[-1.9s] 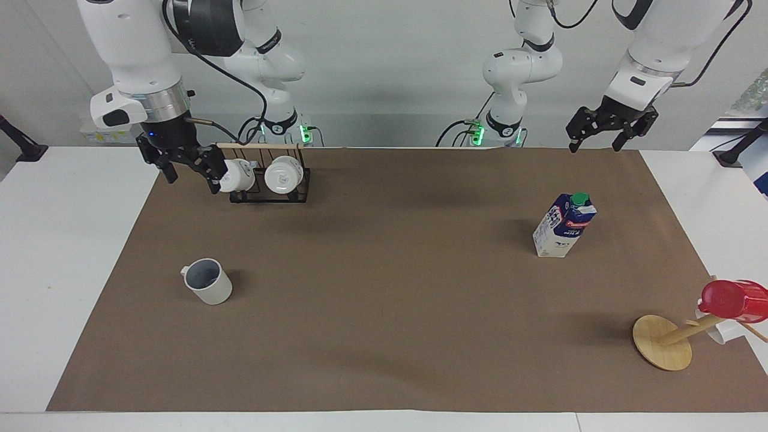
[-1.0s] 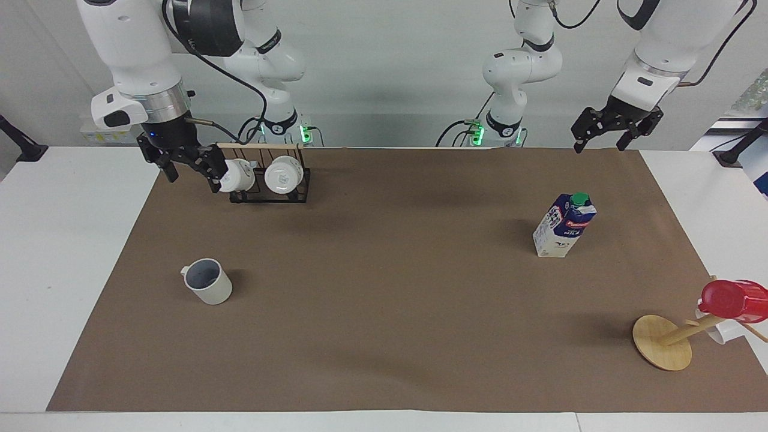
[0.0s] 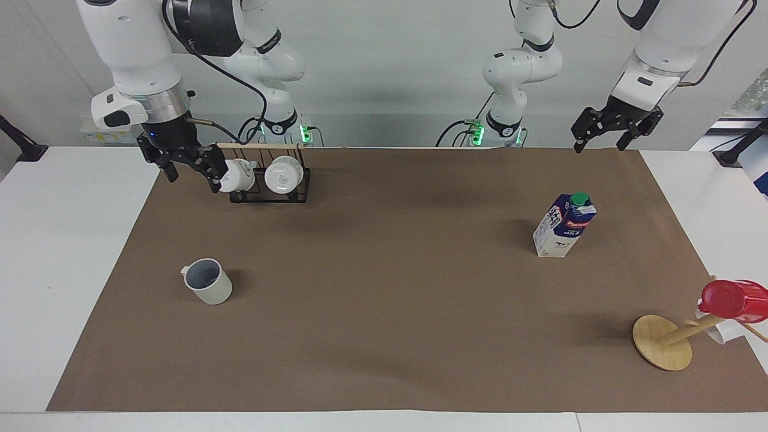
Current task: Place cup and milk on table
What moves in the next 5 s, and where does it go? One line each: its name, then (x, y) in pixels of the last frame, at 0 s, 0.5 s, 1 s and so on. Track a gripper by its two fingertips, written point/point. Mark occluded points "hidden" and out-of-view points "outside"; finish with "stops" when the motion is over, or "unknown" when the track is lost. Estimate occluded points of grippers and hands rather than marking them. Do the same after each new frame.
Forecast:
white mug with dark inside: (208, 281) (208, 281) (208, 281) (208, 281) (208, 281) (208, 281) (210, 282) (249, 267) (309, 250) (337, 239) (394, 221)
robot's left gripper: (580, 150)/(620, 147) (580, 150)/(620, 147) (580, 150)/(620, 147) (580, 150)/(620, 147) (580, 150)/(620, 147) (576, 150)/(616, 147) (582, 151)/(622, 150) (573, 163)/(612, 162) (565, 180)/(603, 180) (559, 200)/(595, 201) (558, 204)/(594, 206)
robot's right gripper: (175, 180)/(215, 190) (173, 182)/(214, 192) (176, 215)/(214, 224) (196, 253)/(232, 261) (209, 276)/(242, 283) (213, 284)/(239, 289) (226, 286)/(227, 287) (262, 269)/(264, 270) (327, 249)/(329, 250) (396, 222)/(398, 222) (430, 218)/(432, 218)

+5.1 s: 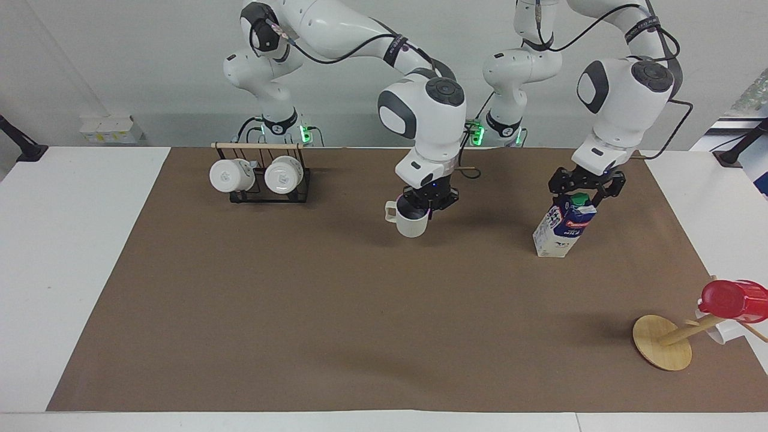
white mug with dark inside: (410, 216) (426, 220) (424, 225) stops
blue and white milk carton: (564, 226) (564, 226) (564, 226) (564, 226) (565, 226) (541, 220) (495, 209) (482, 216) (481, 217) stops
robot's left gripper: (559, 206)/(593, 208) (562, 208)/(588, 210) (565, 210)/(585, 211) (567, 210)/(583, 211) (569, 209)/(585, 210) (546, 199)/(562, 199) (492, 192)/(508, 191) (481, 201)/(496, 200) (481, 202)/(496, 202) (475, 205)/(492, 204) (472, 195)/(507, 194)
robot's right gripper: (436, 217)/(437, 218) (441, 226)/(443, 226) (438, 229)/(441, 229) (424, 221)/(450, 224) (365, 189)/(402, 198) (258, 165)/(297, 177) (193, 148)/(237, 155) (176, 140)/(222, 146) stops

